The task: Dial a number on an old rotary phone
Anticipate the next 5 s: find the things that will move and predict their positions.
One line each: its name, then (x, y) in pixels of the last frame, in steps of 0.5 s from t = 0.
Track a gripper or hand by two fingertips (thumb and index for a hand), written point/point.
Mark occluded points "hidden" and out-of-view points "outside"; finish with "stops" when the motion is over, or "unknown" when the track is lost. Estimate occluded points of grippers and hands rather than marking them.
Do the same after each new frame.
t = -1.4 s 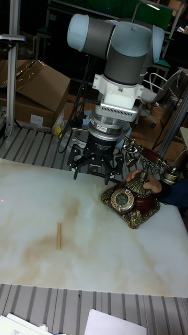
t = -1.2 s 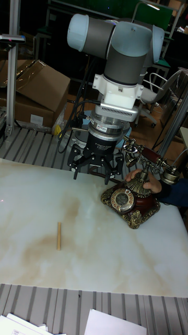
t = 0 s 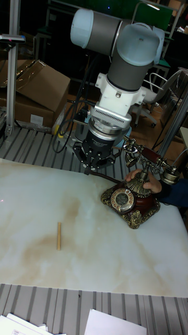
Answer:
black two-finger gripper: (85, 174)/(88, 175) (83, 171)/(85, 172) (80, 169)/(83, 170) (78, 168)/(81, 168) (77, 169)/(80, 169) (76, 170)/(78, 171) (73, 173)/(75, 174) (76, 175)/(79, 176) (78, 179)/(83, 180) (77, 187)/(86, 188) (69, 201)/(78, 202)

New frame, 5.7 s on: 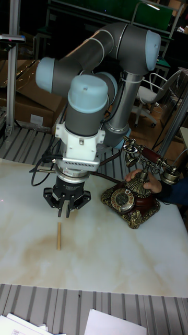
black two-finger gripper: (59, 217)/(67, 217) (58, 222)/(66, 222) (57, 227)/(65, 227) (58, 230)/(65, 230) (57, 230)/(65, 230) (57, 227)/(64, 227) (57, 227)/(64, 228) (58, 230)/(66, 230) (56, 232)/(68, 232) (55, 234)/(66, 234) (53, 235)/(64, 235)

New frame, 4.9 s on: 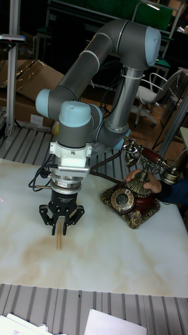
wooden stick: (59, 236) (59, 236) (59, 236) (59, 236) (59, 236) (59, 236) (59, 236) (58, 235) (57, 234) (53, 234) (55, 231)
black two-finger gripper: (53, 235)/(64, 235) (52, 234)/(63, 234) (53, 234)/(63, 234) (53, 235)/(64, 235) (54, 236)/(64, 236) (54, 236)/(63, 236) (53, 237)/(63, 237) (54, 235)/(61, 236) (54, 234)/(59, 235) (50, 233)/(55, 233) (52, 230)/(56, 229)

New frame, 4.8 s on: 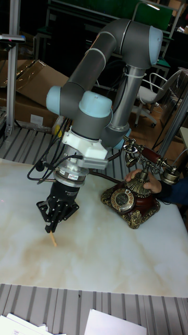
wooden stick: (51, 233) (59, 227) (61, 222) (68, 219) (75, 218) (76, 214) (74, 207) (73, 201) (76, 203) (79, 205) (82, 206)
antique rotary phone: (139, 189) (139, 189) (139, 189) (139, 189) (138, 189) (136, 188) (135, 189) (134, 189) stops
black two-finger gripper: (48, 233)/(53, 232) (56, 227)/(60, 226) (57, 222)/(61, 220) (66, 221)/(68, 218) (72, 219)/(74, 217) (74, 216)/(75, 213) (73, 209)/(73, 206) (73, 203)/(72, 200) (75, 204)/(74, 201) (78, 206)/(77, 203) (81, 208)/(80, 204)
human hand: (144, 186)/(126, 180) (144, 186)/(126, 180) (144, 186)/(126, 180) (143, 186)/(126, 180) (143, 186)/(126, 180) (141, 185)/(125, 180) (140, 185)/(124, 180) stops

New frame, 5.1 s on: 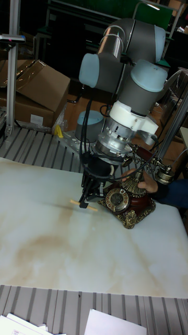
wooden stick: (84, 205) (78, 205) (80, 207) (81, 207) (88, 202) (96, 198) (105, 196) (109, 195) (113, 194) stops
antique rotary phone: (133, 189) (133, 189) (133, 189) (133, 189) (134, 189) (135, 190) (136, 192) (138, 194) (139, 195) (142, 197) (142, 198)
black two-finger gripper: (83, 207)/(82, 204) (77, 207)/(76, 204) (80, 210)/(78, 206) (81, 209)/(79, 205) (89, 204)/(86, 200) (97, 200)/(94, 196) (105, 197)/(103, 194) (110, 197)/(108, 193) (113, 196)/(111, 193) stops
human hand: (138, 185)/(123, 180) (138, 185)/(123, 180) (138, 185)/(123, 180) (138, 185)/(123, 180) (138, 186)/(124, 180) (139, 187)/(126, 180) (141, 190)/(131, 179) (143, 192)/(134, 179) (144, 193)/(137, 180) (147, 195)/(133, 189) (146, 196)/(133, 190)

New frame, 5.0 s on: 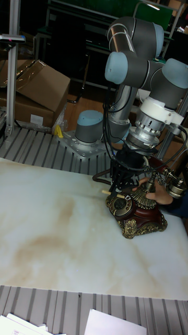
wooden stick: (113, 194) (110, 194) (109, 194) (109, 194) (109, 194) (110, 194) (112, 196) (113, 198) stops
antique rotary phone: (142, 198) (141, 200) (138, 202) stops
black two-finger gripper: (113, 196)/(112, 193) (110, 196)/(109, 192) (108, 195)/(107, 192) (109, 195)/(108, 192) (108, 195)/(108, 192) (110, 196)/(109, 193) (112, 198)/(110, 195) (113, 199)/(112, 196) stops
human hand: (146, 196)/(133, 190) (146, 197)/(132, 191) (142, 199)/(129, 192) stops

